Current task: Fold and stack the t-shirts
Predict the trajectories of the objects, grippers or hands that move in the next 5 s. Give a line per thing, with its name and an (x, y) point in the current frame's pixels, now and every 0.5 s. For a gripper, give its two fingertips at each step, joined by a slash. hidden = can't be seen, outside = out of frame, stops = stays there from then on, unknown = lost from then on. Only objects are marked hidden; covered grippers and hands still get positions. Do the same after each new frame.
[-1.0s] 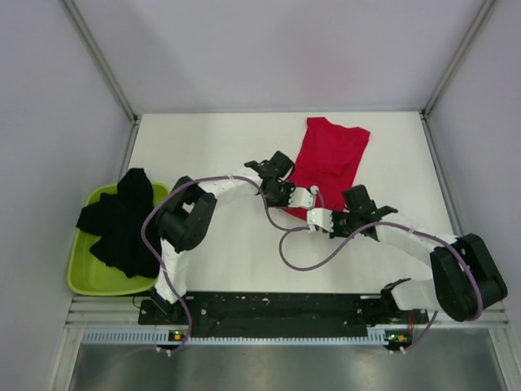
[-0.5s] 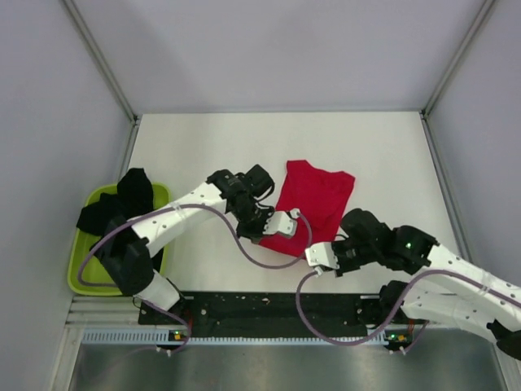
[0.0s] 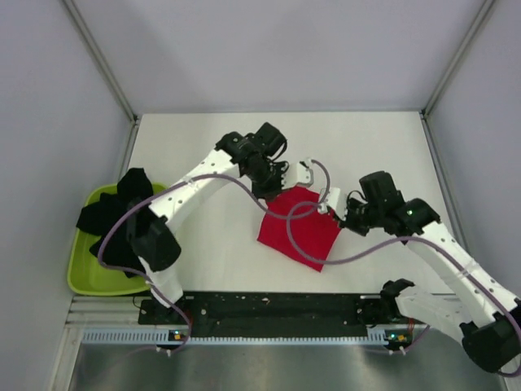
red t-shirt: (300, 227) (306, 216) (307, 215) (307, 215) (307, 215) (307, 209) (318, 192) (367, 164) (400, 154) stops
robot's left gripper: (271, 200)/(271, 200) (283, 176)/(283, 176) (276, 152)/(284, 169) (280, 200)/(281, 201) (272, 220)/(276, 226) (266, 210)/(271, 218) (250, 200)/(256, 208) (239, 198)/(246, 206) (234, 192)/(241, 200) (231, 191)/(240, 201) (202, 188)/(216, 197)
robot's right gripper: (342, 223)/(342, 222) (345, 205)/(345, 204) (352, 193)/(358, 188) (334, 199)/(336, 199) (332, 212)/(348, 216) (327, 217)/(330, 219) (343, 191)/(343, 191) (392, 158)/(393, 158) (421, 152)/(432, 150) (414, 121)/(440, 118) (361, 174)/(389, 172)

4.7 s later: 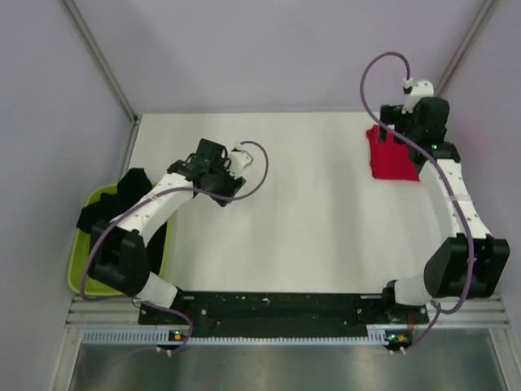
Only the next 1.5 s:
robot's left gripper: (220, 189)/(231, 200) (195, 198)/(216, 206) (188, 182)/(213, 190) (184, 183)/(209, 189)
robot's right gripper: (381, 128)/(413, 126) (352, 201)/(380, 199) (357, 191)/(386, 189) (358, 189)/(387, 188)

